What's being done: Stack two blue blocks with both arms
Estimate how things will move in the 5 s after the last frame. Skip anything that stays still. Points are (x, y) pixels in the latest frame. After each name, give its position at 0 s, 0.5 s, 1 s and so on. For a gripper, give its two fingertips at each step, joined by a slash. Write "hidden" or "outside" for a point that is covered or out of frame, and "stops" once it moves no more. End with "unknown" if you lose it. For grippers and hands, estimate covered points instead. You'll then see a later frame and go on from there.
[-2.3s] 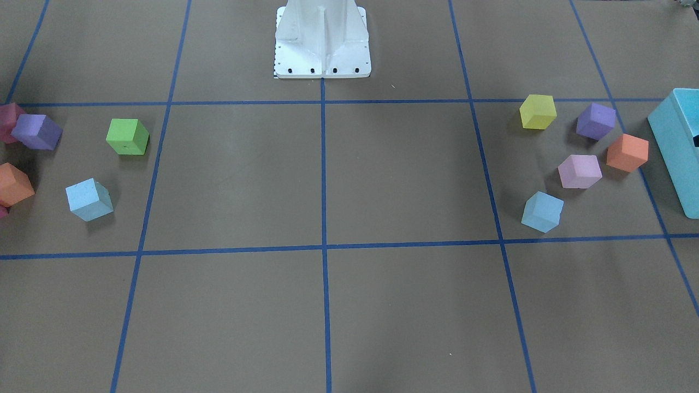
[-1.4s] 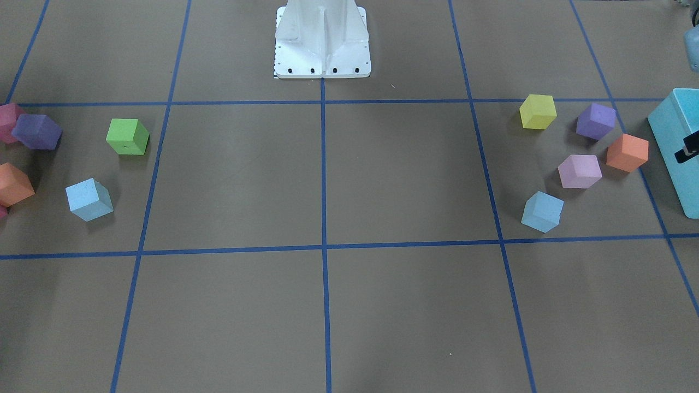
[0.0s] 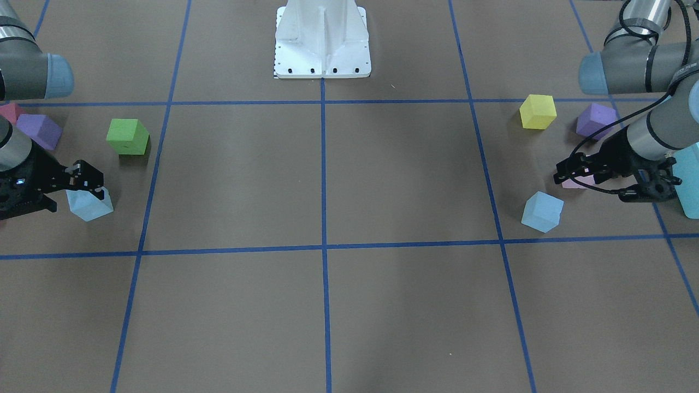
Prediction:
robot's left gripper: (593, 180)/(556, 180) (578, 184)/(540, 182) (564, 197)/(526, 192) (563, 201)/(525, 194) (572, 207)/(533, 199) (574, 209)/(535, 201) (575, 217)/(536, 209) (569, 216)/(531, 208) (566, 212)/(528, 204) (558, 211)/(522, 203) (547, 210)/(523, 205)
robot's right gripper: (103, 198)/(58, 210) (105, 192)/(61, 204) (103, 190)/(60, 203) (101, 189)/(58, 202) (103, 188)/(60, 202) (106, 192)/(64, 206) (111, 196)/(71, 211) (112, 196)/(73, 210) (113, 196)/(73, 210) (113, 196)/(74, 210) (113, 197)/(80, 210)

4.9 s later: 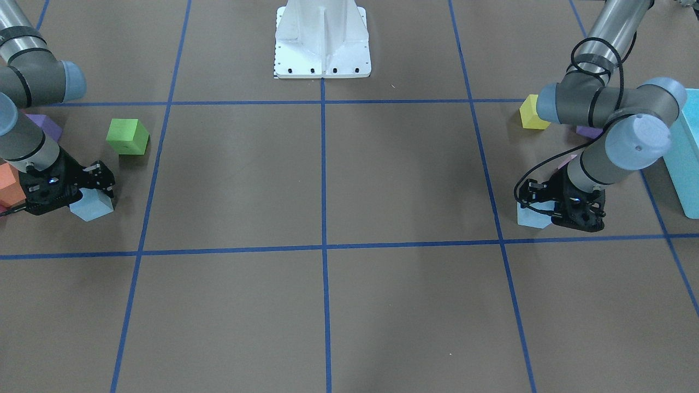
light blue block: (91, 201) (95, 202) (118, 201) (173, 197) (224, 193) (260, 192) (295, 191) (323, 189) stops
light blue block: (535, 211) (532, 210) (525, 209) (509, 208) (494, 207) (485, 205) (476, 203) (468, 201) (467, 200) (446, 196) (422, 192)
robot's left gripper: (551, 210)/(521, 204) (543, 209)/(523, 205) (537, 208)/(516, 205) (518, 204)/(496, 204) (503, 202)/(481, 205) (495, 201)/(473, 206) (485, 196)/(464, 201) (477, 192)/(457, 198) (475, 191)/(455, 198) (475, 191)/(454, 197) (446, 185)/(424, 190)
robot's right gripper: (113, 197)/(78, 210) (113, 199)/(89, 209) (122, 204)/(98, 213) (166, 201)/(139, 209) (243, 190)/(217, 195) (295, 201)/(270, 204) (325, 201)/(301, 202) (339, 191)/(315, 191) (337, 188)/(315, 189) (339, 189)/(312, 189) (331, 194)/(290, 197)

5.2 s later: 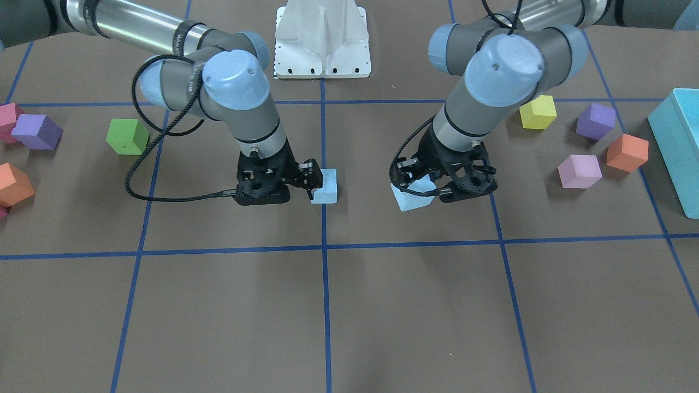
light blue block: (414, 191) (359, 187) (335, 183) (327, 179) (323, 177) stops
robot's left gripper: (424, 184)/(402, 188) (361, 181)/(338, 181) (345, 181)/(322, 178) (339, 175)/(317, 172) (336, 172)/(314, 170) (338, 173)/(307, 169) (345, 172)/(304, 167) (388, 183)/(343, 178) (558, 211)/(511, 200) outside/(652, 186) outside/(680, 151)
robot's right gripper: (310, 199)/(269, 202) (260, 213)/(216, 217) (236, 220)/(191, 224) (233, 221)/(188, 224) (232, 221)/(188, 224) (232, 221)/(188, 224) (232, 224)/(188, 228) (183, 241)/(134, 246) outside outside outside

